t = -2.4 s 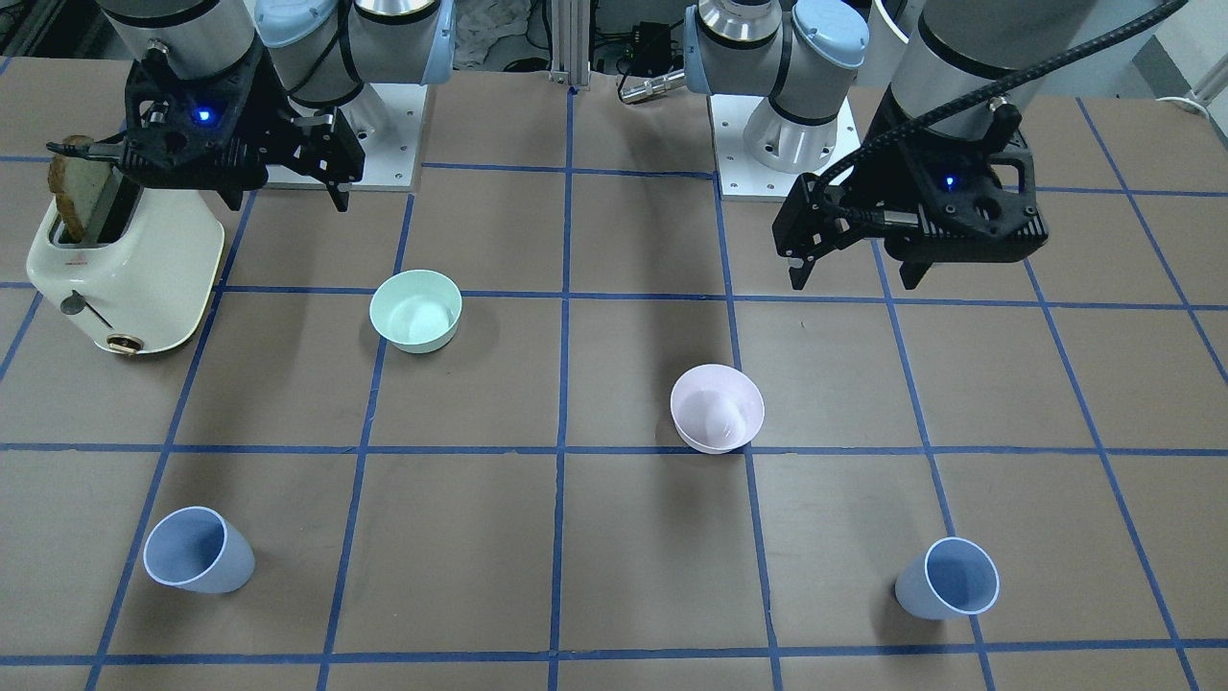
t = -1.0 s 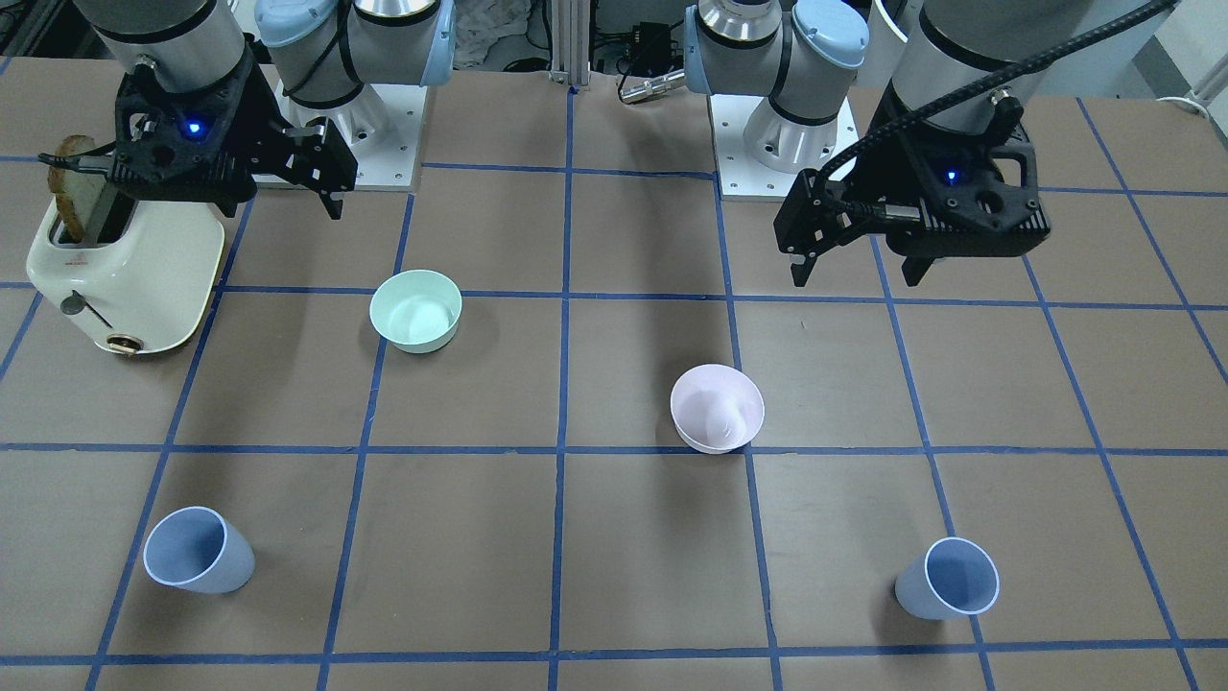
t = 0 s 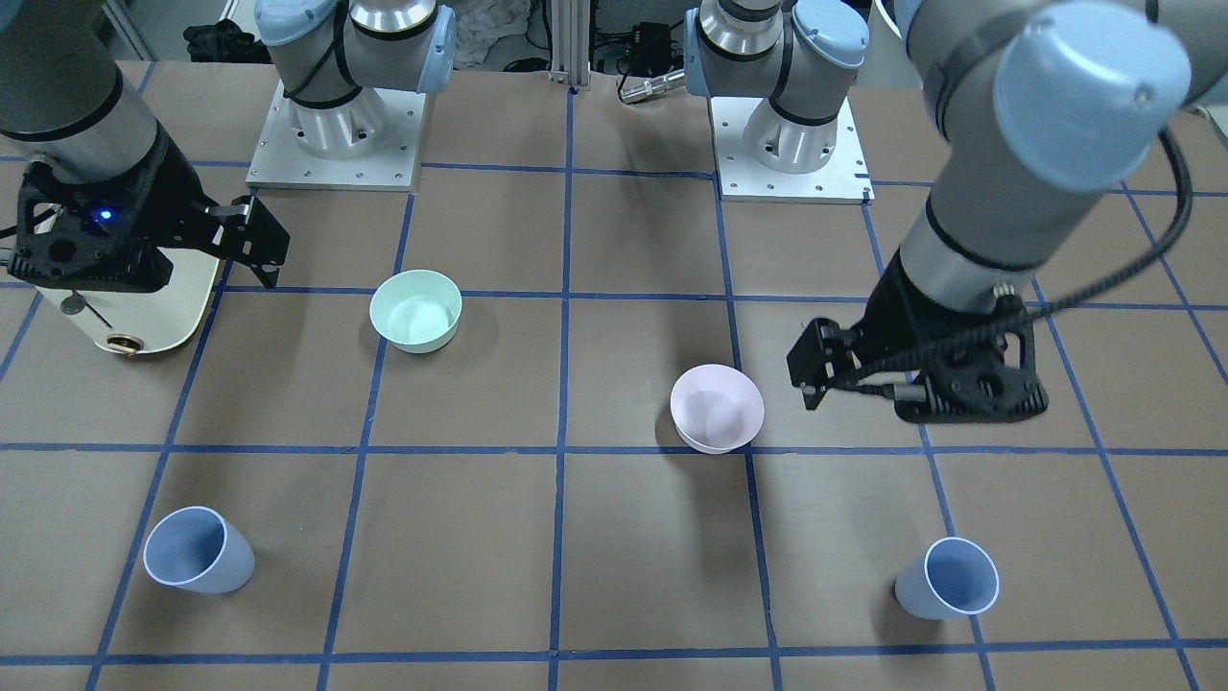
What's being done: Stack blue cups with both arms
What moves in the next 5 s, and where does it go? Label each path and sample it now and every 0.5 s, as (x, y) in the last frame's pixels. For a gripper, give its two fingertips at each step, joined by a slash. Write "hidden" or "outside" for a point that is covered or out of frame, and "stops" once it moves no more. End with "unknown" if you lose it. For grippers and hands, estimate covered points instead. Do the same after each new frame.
blue cup: (198, 551) (198, 551) (198, 551) (198, 551) (197, 547) (197, 539) (196, 531) (186, 528) (210, 523) (242, 517) (345, 509)
blue cup: (948, 580) (948, 580) (948, 580) (948, 580) (897, 578) (772, 573) (646, 569) (576, 579) (555, 585) (544, 589) (543, 589)
robot's left gripper: (907, 401)/(812, 402) (958, 535)/(873, 542) (958, 570)/(879, 577) (929, 575)/(895, 576) (912, 575)/(908, 575) (798, 582)/(795, 583) (630, 557)/(627, 558) (540, 564)/(537, 565) (532, 576)/(524, 577) (595, 593)/(526, 608) (717, 514)/(621, 527)
robot's right gripper: (272, 286)/(174, 282) (209, 411)/(104, 420) (157, 524)/(54, 539) (181, 528)/(88, 547) (204, 529)/(118, 546) (196, 535)/(145, 545) (168, 538)/(164, 539) (155, 538)/(151, 538) (164, 532)/(160, 532) (215, 523)/(210, 523) (310, 513)/(306, 513)

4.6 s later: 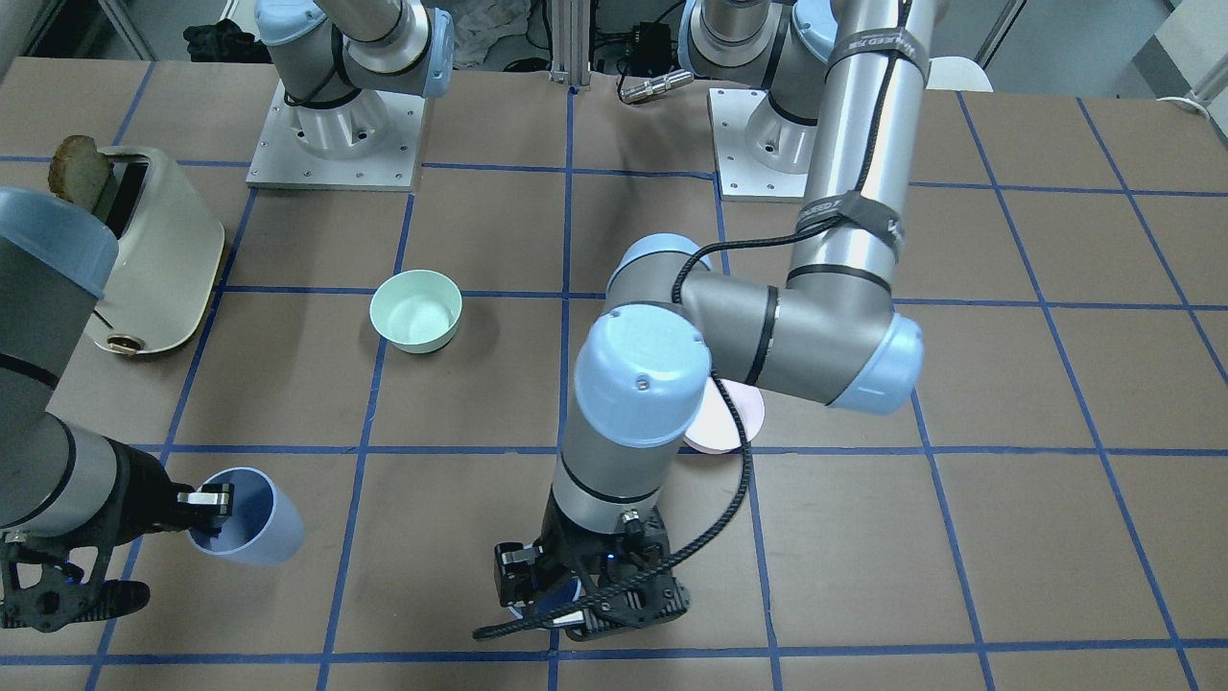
blue cup: (246, 516) (360, 508) (435, 506) (506, 505) (515, 536) (522, 558) (527, 557) (538, 569) (541, 580) stops
robot's left gripper: (608, 593)/(533, 610) (737, 492)/(641, 503) (847, 268)/(751, 272) (864, 220)/(776, 230) (872, 259)/(783, 269) (880, 272)/(790, 281) stops
robot's right gripper: (223, 522)/(218, 523) (325, 511)/(321, 511) (433, 490)/(429, 489) (478, 509)/(474, 508) (486, 544)/(482, 543) (489, 553)/(485, 551) (497, 551)/(493, 550) (500, 562)/(494, 561) (525, 570)/(461, 554) (478, 527)/(380, 513) (374, 403)/(269, 401)

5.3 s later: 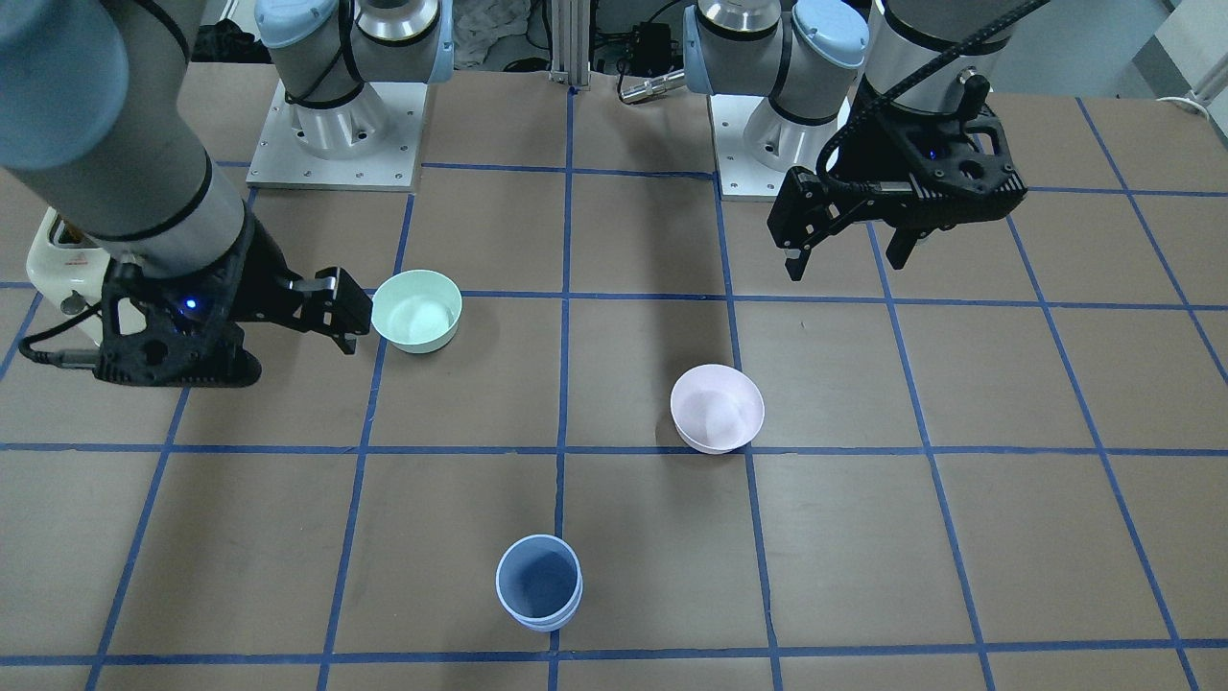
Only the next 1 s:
robot's right gripper: (350, 347)/(247, 346) (348, 275)/(249, 273) (357, 252)/(261, 249)

